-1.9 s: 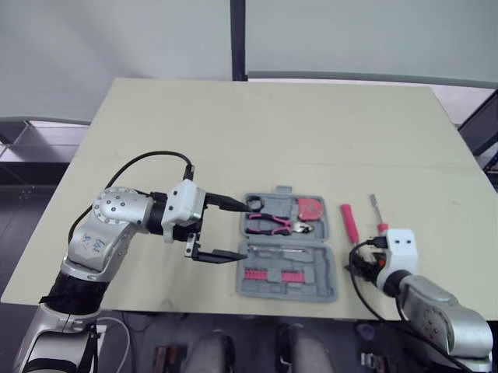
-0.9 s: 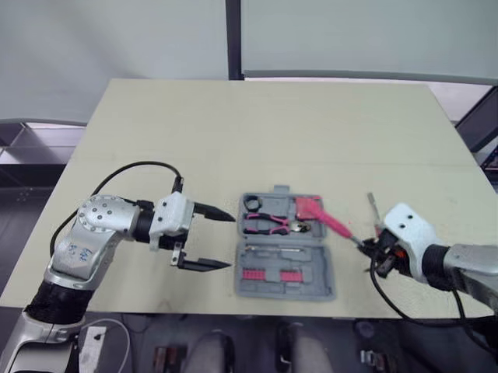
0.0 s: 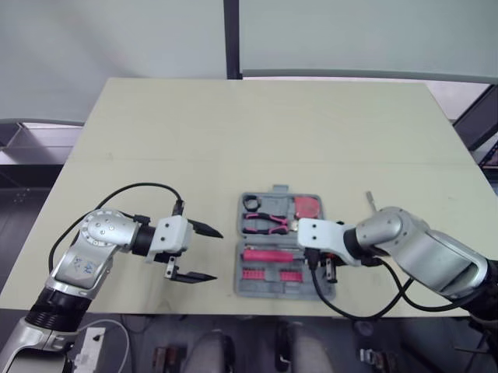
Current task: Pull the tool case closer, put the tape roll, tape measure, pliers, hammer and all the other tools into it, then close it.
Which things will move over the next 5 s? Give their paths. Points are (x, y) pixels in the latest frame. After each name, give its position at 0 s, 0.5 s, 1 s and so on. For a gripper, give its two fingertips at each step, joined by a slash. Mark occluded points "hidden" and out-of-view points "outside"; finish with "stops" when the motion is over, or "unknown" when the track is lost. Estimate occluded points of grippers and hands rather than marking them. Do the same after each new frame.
left gripper: (223, 237)/(217, 278) (226, 236)/(219, 277) (231, 232)/(225, 274) (233, 232)/(226, 273) (232, 232)/(226, 273) (231, 231)/(225, 272) (231, 230)/(224, 270) (230, 228)/(223, 269) (230, 228)/(223, 269) (190, 236)/(196, 270) (113, 238)/(132, 262)
right gripper: (305, 256)/(303, 261) (300, 263)/(299, 267) (303, 262)/(300, 272) (285, 256)/(282, 270) (279, 266)/(278, 271) (278, 266)/(277, 269) (277, 262)/(277, 265) (276, 259)/(276, 262) (280, 264)/(280, 267) (397, 239)/(376, 260) (496, 239)/(470, 263)

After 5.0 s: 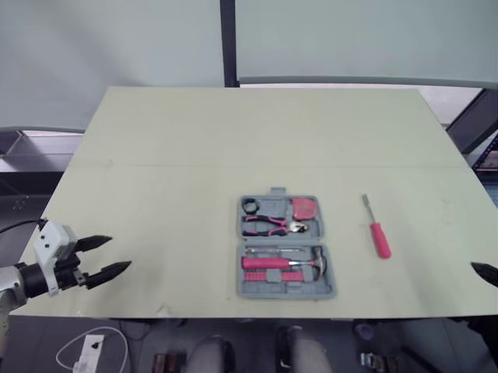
pink-handled screwdriver: (379, 228) (378, 228) (375, 227) (378, 227) (361, 253) (358, 259) (359, 259) (360, 257) (362, 256) (367, 256) (368, 255)
left gripper: (113, 238)/(132, 262) (205, 217)/(213, 257) (240, 213)/(241, 260) (242, 209)/(244, 256) (245, 214)/(246, 260) (247, 216)/(247, 264) (247, 216)/(247, 264) (247, 215)/(248, 262) (248, 213)/(249, 261) (251, 212)/(251, 259) (252, 210)/(253, 258)
right gripper: (496, 239)/(470, 263) (393, 224)/(383, 225) (375, 229)/(368, 233) (375, 225)/(371, 228) (357, 249)/(353, 252) (378, 245)/(365, 247) (355, 231)/(369, 256) (351, 242)/(363, 259) (356, 251)/(360, 257) (362, 248)/(360, 253) (363, 242)/(358, 247)

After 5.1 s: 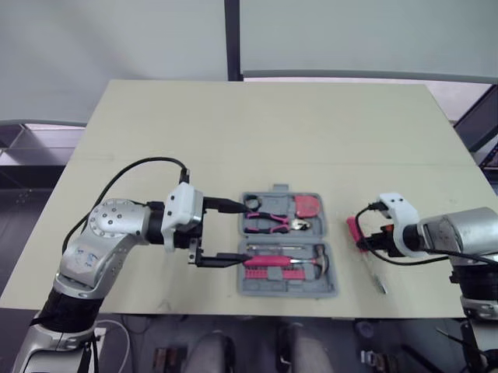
pink-handled screwdriver: (366, 254) (369, 256) (363, 253) (363, 253) (363, 253) (317, 266) (286, 286) stops
left gripper: (252, 210)/(253, 257) (254, 209)/(254, 256) (256, 215)/(251, 265) (254, 214)/(249, 264) (252, 214)/(247, 263) (218, 263)/(208, 308) (216, 270)/(206, 314) (219, 269)/(209, 312) (226, 257)/(219, 300) (226, 253)/(217, 295) (204, 240)/(201, 279)
right gripper: (363, 240)/(356, 245) (382, 263)/(366, 263) (371, 266)/(352, 263) (364, 255)/(352, 255) (357, 244)/(352, 248) (304, 258)/(299, 269) (281, 283)/(279, 290) (276, 280)/(270, 298) (268, 258)/(271, 286) (271, 278)/(272, 282) (331, 264)/(325, 277)

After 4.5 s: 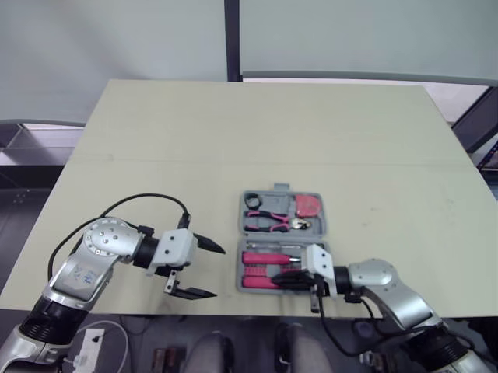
grey tool case: (284, 243) (284, 243) (284, 243) (284, 243) (284, 243) (283, 244) (280, 247) (277, 250) (278, 255) (277, 261) (277, 262)
pink-handled hammer: (285, 260) (285, 260) (285, 260) (285, 260) (285, 260) (284, 261) (281, 264) (278, 267) (279, 272) (278, 278) (278, 279)
pink-handled screwdriver: (286, 284) (286, 284) (286, 284) (286, 284) (286, 284) (285, 285) (281, 289) (278, 292) (279, 299) (278, 305) (278, 306)
black tape roll: (253, 201) (253, 201) (253, 201) (253, 201) (253, 201) (252, 202) (249, 204) (246, 207) (246, 212) (246, 216) (246, 216)
pink tape measure: (307, 206) (307, 206) (307, 206) (307, 206) (307, 206) (307, 206) (303, 209) (300, 211) (301, 215) (302, 220) (302, 221)
pink and black pliers: (277, 222) (277, 222) (277, 222) (277, 222) (277, 222) (276, 223) (273, 225) (270, 228) (270, 233) (270, 238) (270, 239)
clear voltage tester pen: (275, 246) (275, 246) (275, 246) (275, 246) (275, 246) (275, 247) (271, 250) (268, 253) (268, 258) (268, 264) (268, 265)
left gripper: (226, 253)/(217, 295) (204, 240)/(201, 279) (183, 227)/(184, 262) (177, 219)/(181, 248) (225, 229)/(226, 243) (239, 237)/(239, 239) (239, 239)/(239, 241) (240, 240)/(240, 242) (240, 246)/(240, 248) (240, 251)/(240, 252) (243, 260)/(243, 262)
right gripper: (271, 278)/(272, 282) (331, 264)/(325, 277) (391, 250)/(379, 272) (424, 238)/(409, 264) (359, 237)/(354, 250) (337, 242)/(336, 244) (326, 243)/(326, 245) (315, 244)/(315, 245) (314, 248)/(314, 251) (315, 254)/(315, 256) (318, 250)/(317, 252)

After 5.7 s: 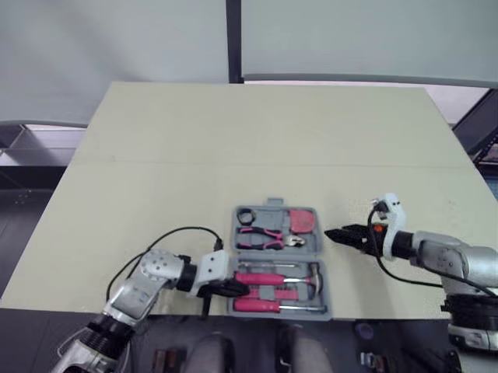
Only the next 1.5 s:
black tape roll: (246, 216) (241, 217) (238, 216) (235, 213)
right gripper: (326, 231)/(324, 233) (310, 224)/(307, 221) (296, 217)/(292, 214) (301, 204)/(297, 200)

